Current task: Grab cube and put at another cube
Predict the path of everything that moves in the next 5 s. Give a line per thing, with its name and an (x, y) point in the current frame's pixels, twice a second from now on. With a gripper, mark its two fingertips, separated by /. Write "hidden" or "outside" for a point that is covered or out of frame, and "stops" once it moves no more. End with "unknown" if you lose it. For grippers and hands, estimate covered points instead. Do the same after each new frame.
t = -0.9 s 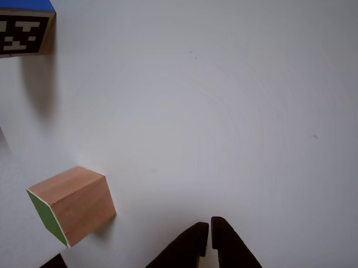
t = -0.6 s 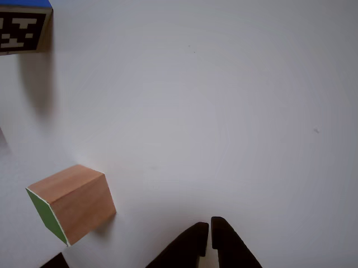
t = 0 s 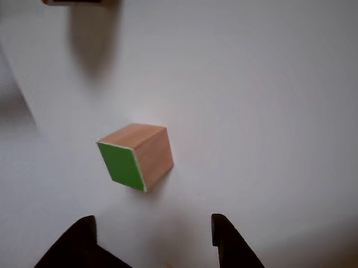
wooden cube with green face: (137, 155) (133, 168) (144, 186) (146, 195) (148, 205) (149, 212) (149, 212) (149, 212) (143, 197) (133, 173) hidden
robot gripper: (91, 216)/(216, 214) (50, 224)/(216, 214) (39, 228)/(216, 214) (53, 224)/(216, 214) (67, 221)/(216, 214) (78, 218)/(216, 214) (78, 218)/(216, 214) (78, 218)/(216, 214) (73, 219)/(216, 214) (66, 221)/(216, 214) (91, 221)/(216, 215)

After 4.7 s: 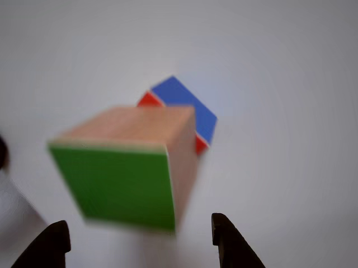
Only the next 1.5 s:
robot gripper: (63, 221)/(216, 214) (110, 222)/(216, 215) (156, 222)/(216, 216) (202, 223)/(215, 217)

